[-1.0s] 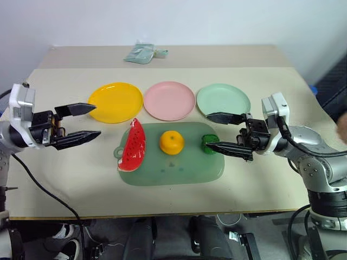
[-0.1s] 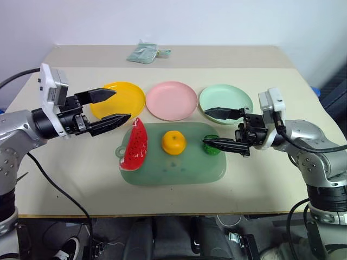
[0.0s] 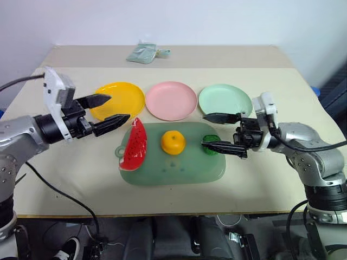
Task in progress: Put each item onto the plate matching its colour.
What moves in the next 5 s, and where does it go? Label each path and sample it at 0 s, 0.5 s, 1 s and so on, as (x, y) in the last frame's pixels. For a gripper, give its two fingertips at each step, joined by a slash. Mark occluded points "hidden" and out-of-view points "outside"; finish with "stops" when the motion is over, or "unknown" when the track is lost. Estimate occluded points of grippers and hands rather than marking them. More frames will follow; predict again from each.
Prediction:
red watermelon slice: (136, 146) (136, 146) (136, 146) (132, 147) (132, 147) (132, 136) (155, 81) (170, 92) (166, 96) stops
left gripper: (112, 97)/(130, 115) (110, 121)/(134, 133) (125, 127)/(148, 135) (131, 130)/(144, 134) (134, 130)/(140, 131) (133, 119)/(139, 120) (153, 66)/(159, 67) (169, 72)/(181, 77) (162, 72)/(178, 86) (159, 87)/(170, 105) (165, 103)/(174, 120)
right gripper: (203, 117)/(201, 143) (198, 113)/(197, 140) (198, 112)/(198, 139) (201, 112)/(199, 138) (202, 110)/(200, 136) (203, 110)/(199, 135) (207, 87)/(196, 110) (213, 84)/(199, 105) (213, 84)/(198, 105) (212, 87)/(198, 108) (214, 94)/(202, 117)

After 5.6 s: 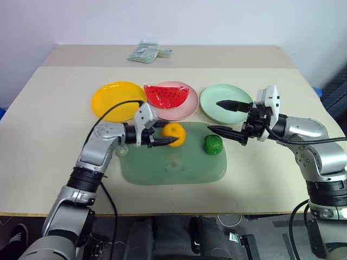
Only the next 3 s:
orange fruit: (173, 134) (150, 111) (129, 103) (113, 97) stops
green lime: (213, 145) (213, 145) (213, 145) (213, 145) (214, 130) (215, 116) (214, 109)
left gripper: (171, 123)/(179, 138) (153, 104)/(164, 119) (143, 103)/(154, 118) (138, 109)/(147, 128) (141, 110)/(150, 130) stops
right gripper: (216, 103)/(207, 127) (213, 109)/(204, 131) (210, 117)/(202, 139) (208, 126)/(203, 147) (216, 107)/(205, 124) (224, 87)/(207, 100) (228, 71)/(208, 84)

